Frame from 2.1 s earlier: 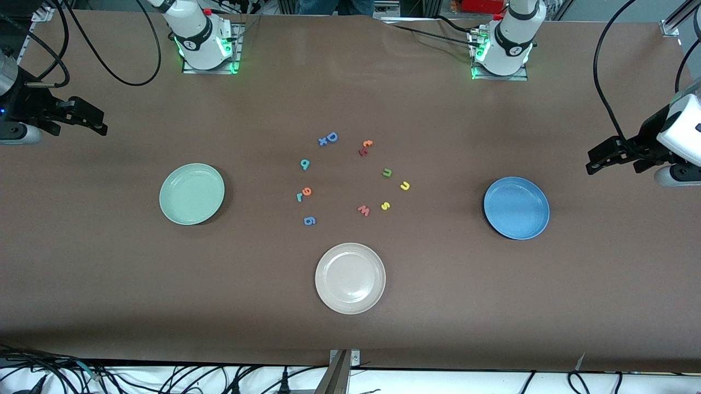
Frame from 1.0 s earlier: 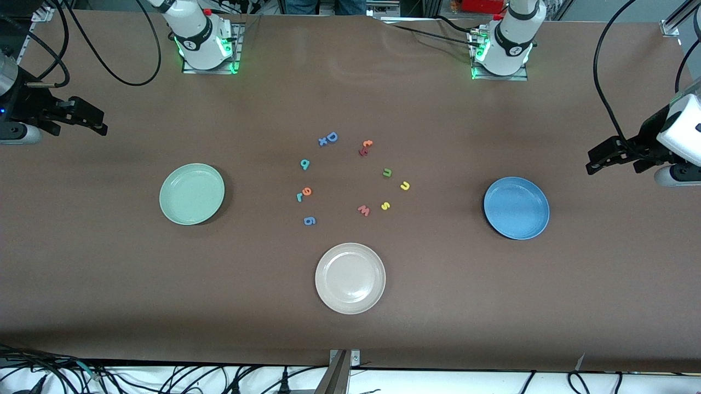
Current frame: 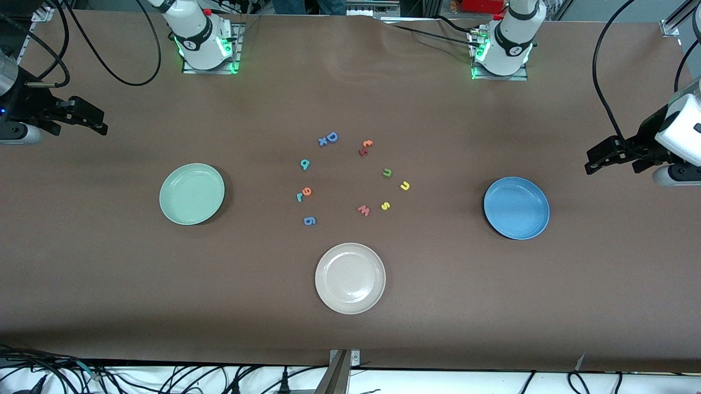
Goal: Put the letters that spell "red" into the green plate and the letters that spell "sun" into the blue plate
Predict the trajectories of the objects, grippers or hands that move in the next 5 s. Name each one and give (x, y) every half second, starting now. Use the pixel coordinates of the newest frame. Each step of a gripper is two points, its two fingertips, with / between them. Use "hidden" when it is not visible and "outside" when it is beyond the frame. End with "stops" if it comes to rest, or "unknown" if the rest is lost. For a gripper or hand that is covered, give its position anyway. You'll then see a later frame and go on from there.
robot's left gripper: (587, 170)/(630, 169) (584, 170)/(628, 169) (582, 169)/(626, 169) (582, 169)/(626, 169) (582, 169)/(626, 169) (574, 173)/(618, 173) (541, 205)/(580, 206) (472, 200)/(507, 206) (434, 195)/(464, 208) (425, 193)/(448, 214) (408, 183)/(429, 204)
robot's right gripper: (62, 131)/(105, 131) (72, 132)/(115, 131) (135, 152)/(175, 152) (206, 161)/(242, 166) (259, 170)/(290, 181) (290, 175)/(310, 187) (298, 184)/(312, 196) (300, 187)/(313, 199) (300, 186)/(312, 198) stops

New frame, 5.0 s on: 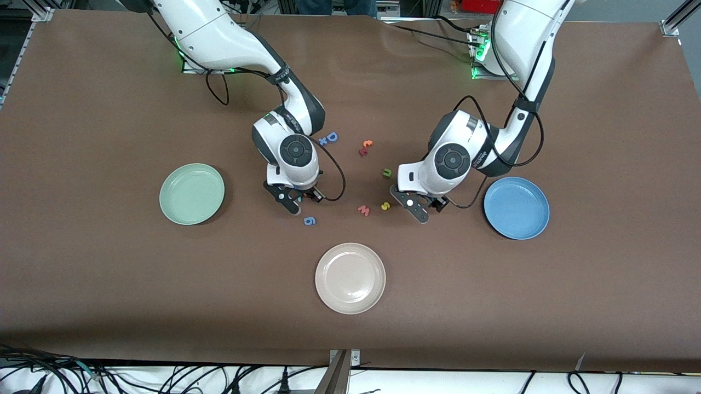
robot's left gripper: (408, 183)/(429, 204) (403, 183)/(425, 201) (402, 183)/(422, 203) (401, 183)/(421, 202) (396, 180)/(416, 198) (396, 178)/(416, 196) (398, 180)/(414, 194) (402, 185)/(410, 192) (412, 191)/(419, 198) (462, 203)/(470, 209) (499, 205)/(508, 212)
robot's right gripper: (303, 189)/(309, 195) (298, 185)/(304, 191) (251, 191)/(259, 195) (192, 191)/(200, 194) (193, 183)/(201, 185) (185, 182)/(207, 188) (218, 186)/(248, 189) (252, 188)/(282, 188) (275, 200)/(302, 196) (295, 199)/(308, 196) (295, 199)/(305, 197)

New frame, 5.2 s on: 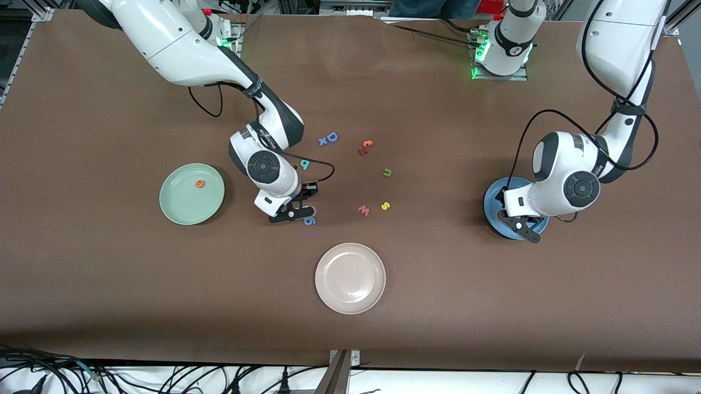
robot's left gripper: (503, 205)/(512, 211) (494, 205)/(510, 216) (493, 203)/(514, 219) (461, 197)/(484, 217) (424, 197)/(443, 222) (403, 206)/(420, 230) (391, 208)/(405, 229) (381, 206)/(395, 227) (382, 203)/(395, 225) (383, 204)/(395, 224) (385, 210)/(390, 218)
robot's right gripper: (297, 198)/(304, 197) (296, 199)/(301, 198) (262, 204)/(268, 203) (191, 200)/(197, 199) (173, 195)/(179, 194) (165, 196)/(182, 193) (185, 185)/(206, 182) (236, 163)/(255, 166) (274, 157)/(291, 165) (293, 157)/(307, 167) (296, 157)/(309, 166)

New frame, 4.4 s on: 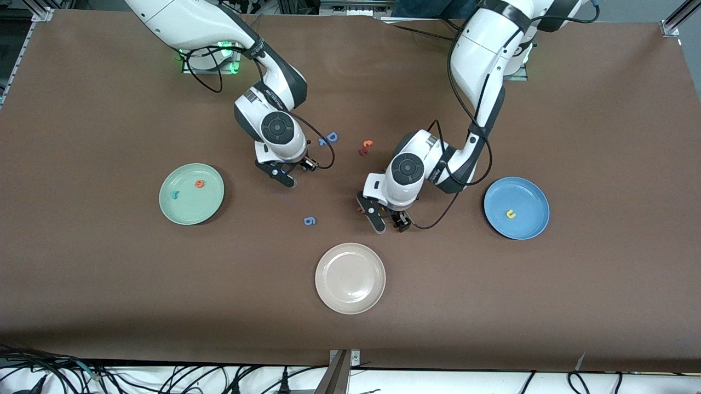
teal letter d: hidden hidden hidden hidden hidden (290, 172) (252, 183) hidden hidden hidden (195, 200)
yellow letter s: (383, 210) (390, 217) (397, 223) hidden hidden hidden hidden hidden hidden (498, 201) (498, 201)
robot's left gripper: (383, 204)/(395, 224) (384, 209)/(390, 219) (393, 216)/(398, 224) (439, 232)/(443, 240) (500, 226)/(506, 234) (505, 213)/(514, 217) (498, 200)/(510, 204) (487, 200)/(514, 209) (451, 177)/(478, 193) (428, 176)/(456, 191) (401, 152)/(428, 164)
robot's right gripper: (292, 156)/(306, 166) (295, 157)/(309, 167) (297, 158)/(310, 166) (299, 159)/(309, 166) (301, 161)/(307, 165) (292, 164)/(299, 169) (239, 179)/(247, 182) (187, 193)/(196, 194) (187, 197)/(197, 198) (177, 199)/(202, 201) (163, 188)/(197, 191)

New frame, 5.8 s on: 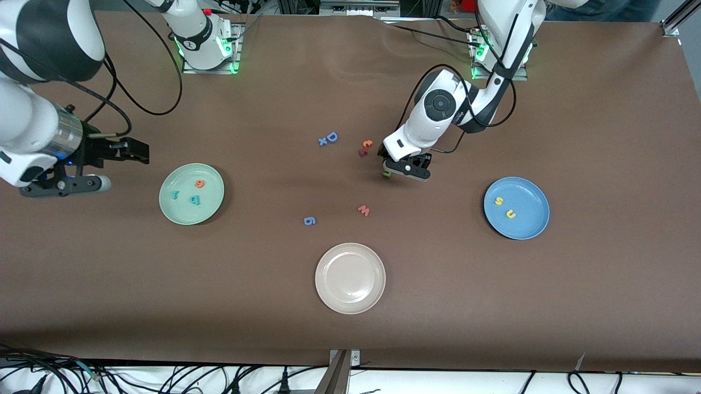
green letter n: (387, 173) hidden hidden hidden hidden hidden hidden hidden hidden hidden (522, 205)
robot's left gripper: (384, 160)/(410, 168) (380, 168)/(404, 176) (378, 170)/(401, 177) (379, 170)/(401, 177) (384, 174)/(396, 178) (397, 184)/(404, 187) (454, 205)/(462, 209) (516, 213)/(524, 218) (522, 204)/(528, 210) (517, 204)/(533, 217) (532, 196)/(562, 218)
robot's right gripper: (106, 164)/(147, 161) (86, 150)/(127, 148) (84, 147)/(126, 144) (72, 141)/(114, 138) stops

